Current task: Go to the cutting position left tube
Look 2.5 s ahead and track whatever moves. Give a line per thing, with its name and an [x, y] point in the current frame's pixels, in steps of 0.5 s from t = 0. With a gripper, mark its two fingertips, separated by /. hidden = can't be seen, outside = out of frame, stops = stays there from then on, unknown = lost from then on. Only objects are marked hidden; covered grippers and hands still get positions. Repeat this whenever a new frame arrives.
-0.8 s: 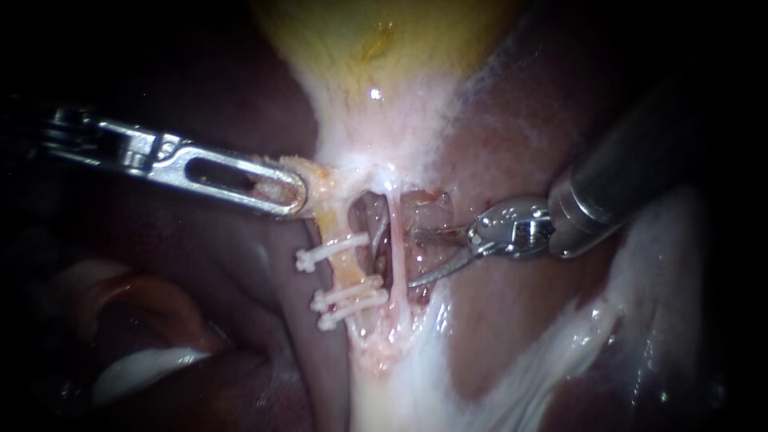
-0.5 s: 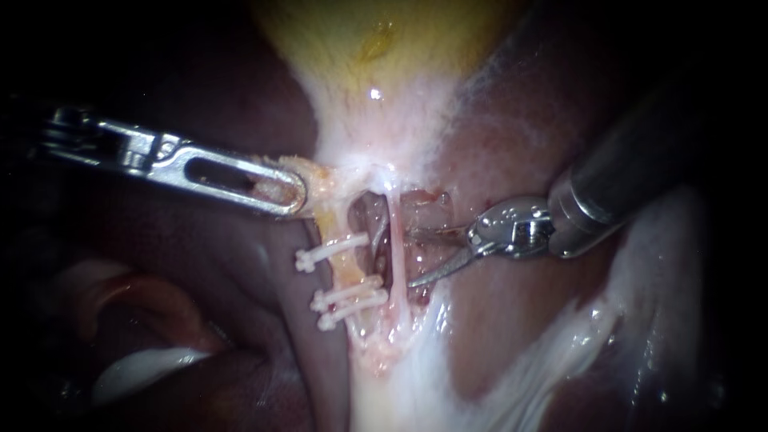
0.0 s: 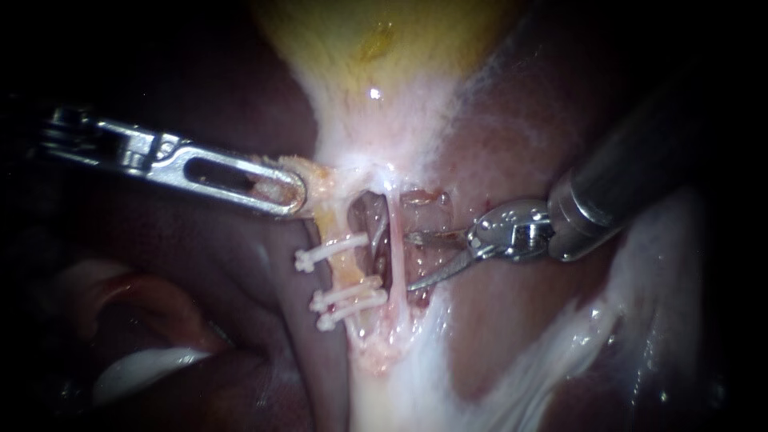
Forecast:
right gripper: [407, 238]/[408, 289] [403, 240]/[412, 296] [402, 246]/[407, 302] [388, 242]/[395, 299] [361, 245]/[364, 301] [354, 248]/[343, 298]

